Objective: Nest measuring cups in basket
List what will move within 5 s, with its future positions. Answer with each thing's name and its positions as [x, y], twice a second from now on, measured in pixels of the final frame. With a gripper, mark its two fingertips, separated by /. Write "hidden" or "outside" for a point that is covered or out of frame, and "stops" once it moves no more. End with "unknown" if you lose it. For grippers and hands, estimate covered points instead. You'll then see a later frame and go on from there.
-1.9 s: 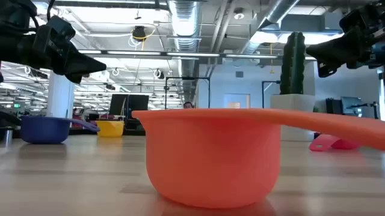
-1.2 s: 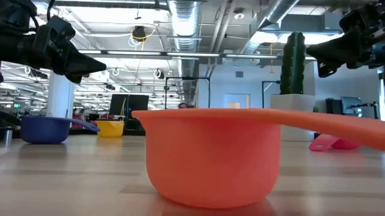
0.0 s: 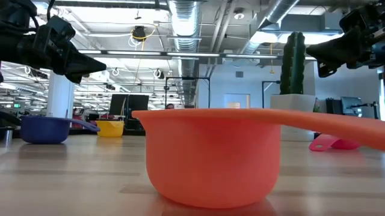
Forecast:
yellow measuring cup: [109, 128] [109, 128] [109, 128] [109, 128] [109, 128] [109, 128] [110, 128] [110, 128] [111, 128] [131, 116] [185, 80]
robot's left gripper: [105, 68]/[105, 68] [107, 68]/[107, 68] [108, 56]/[108, 56] [112, 63]/[112, 63] [112, 42]/[112, 42] [126, 51]/[126, 51] [116, 82]/[120, 81] [98, 111]/[106, 112] [95, 126]/[102, 127] [124, 118]/[124, 118] [188, 76]/[188, 75]
robot's right gripper: [311, 49]/[307, 52] [311, 49]/[307, 51] [299, 37]/[297, 42] [294, 32]/[294, 37] [269, 15]/[269, 16] outside [251, 19]/[255, 30] [257, 48]/[264, 57] [256, 50]/[263, 59] [258, 47]/[263, 53] [280, 41]/[283, 45]

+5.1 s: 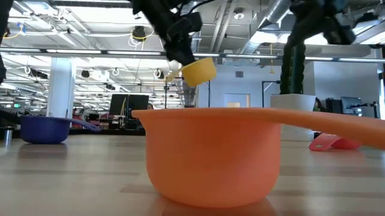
yellow measuring cup: [197, 72] [205, 90] [204, 96] [202, 105] [200, 111] hidden hidden hidden hidden hidden hidden
robot's left gripper: [198, 72]/[198, 72] [212, 88]/[212, 88] [211, 94]/[211, 94] [207, 108]/[207, 108] [208, 109]/[208, 109] [187, 103]/[191, 101] [153, 115]/[157, 113] [162, 124]/[166, 121] [167, 122]/[171, 119] [165, 121]/[169, 117] [143, 123]/[144, 120]
robot's right gripper: [289, 43]/[292, 46] [307, 37]/[308, 38] [308, 34]/[309, 36] [307, 33]/[309, 36] [307, 33]/[312, 39] [305, 34]/[312, 41] [275, 68]/[282, 74] [245, 116]/[250, 119] [220, 116]/[225, 120] [218, 108]/[219, 110] [238, 123]/[239, 125]

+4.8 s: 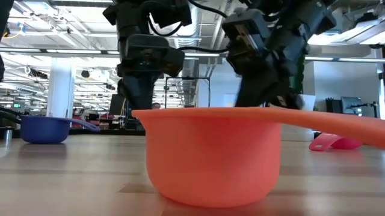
robot's left gripper: [146, 122]/[148, 119] [159, 125]/[158, 122] [176, 128]/[176, 124] [154, 129]/[154, 126] [150, 100]/[150, 95] [147, 77]/[155, 67] [119, 47]/[131, 30] [71, 57]/[80, 54] [44, 75]/[48, 75] [16, 110]/[33, 112] [19, 127]/[26, 128]
robot's right gripper: [236, 115]/[237, 116] [226, 140]/[228, 141] [206, 119]/[206, 120] [207, 106]/[209, 109] [267, 69]/[272, 79] [330, 42]/[325, 64] [359, 23]/[340, 49] outside outside/[384, 44] [345, 34]/[340, 56] [324, 45]/[323, 62]

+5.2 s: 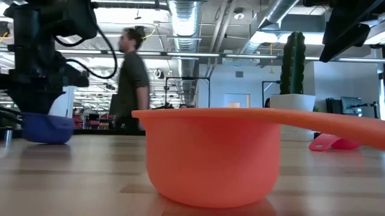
purple measuring cup: [48, 128] [112, 72] [185, 76] [190, 91] [193, 104] [192, 109] hidden hidden hidden hidden hidden
robot's left gripper: [37, 128]/[38, 128] [112, 80]/[113, 80] [183, 78]/[183, 78] [187, 104]/[187, 104] [188, 105]/[189, 104] [186, 105]/[190, 104] [191, 97]/[197, 94] [195, 61]/[203, 56] [167, 21]/[180, 8] outside outside
robot's right gripper: [325, 45]/[324, 62] [331, 43]/[329, 59] [338, 39]/[338, 54] [360, 36]/[360, 50] [353, 37]/[354, 52] [353, 36]/[354, 52] [352, 35]/[354, 51] [348, 30]/[349, 50] outside outside/[286, 25] [286, 23]/[293, 69]

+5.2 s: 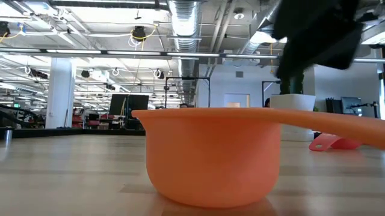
orange measuring cup: [229, 151] [231, 150] [232, 150] [228, 148] [236, 146] [233, 106] [236, 30] [245, 8] [254, 0] hidden hidden
robot's right gripper: [278, 46]/[283, 84] [255, 63]/[260, 94] [252, 118]/[259, 126] [249, 124]/[255, 129] [233, 139]/[238, 142] [234, 107]/[236, 107] [252, 35]/[253, 36] [256, 2]/[257, 4] [265, 0]/[267, 1] outside outside

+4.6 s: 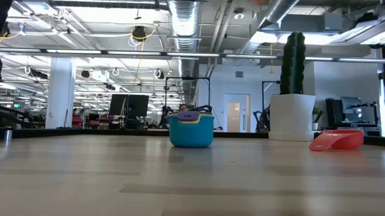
orange measuring cup: hidden [215, 14] [210, 36] [199, 66] [189, 77] [189, 73] [192, 66] [196, 75] [197, 88] [194, 88] [193, 89]
robot's left gripper: outside outside [207, 33]/[207, 33] [206, 53]/[206, 53] [185, 72]/[185, 72] [187, 68]/[187, 68] [191, 50]/[191, 50] [191, 57]/[191, 57] [148, 88]/[152, 77] [141, 60]/[145, 52] [142, 53]/[145, 46]
robot's right gripper: outside outside/[268, 3] outside/[278, 4] outside/[282, 2] outside/[274, 10] [211, 31]/[222, 44] [198, 69]/[206, 76] [199, 79]/[199, 79] [200, 99]/[201, 99] [197, 97]/[198, 98] [197, 98]/[198, 99]

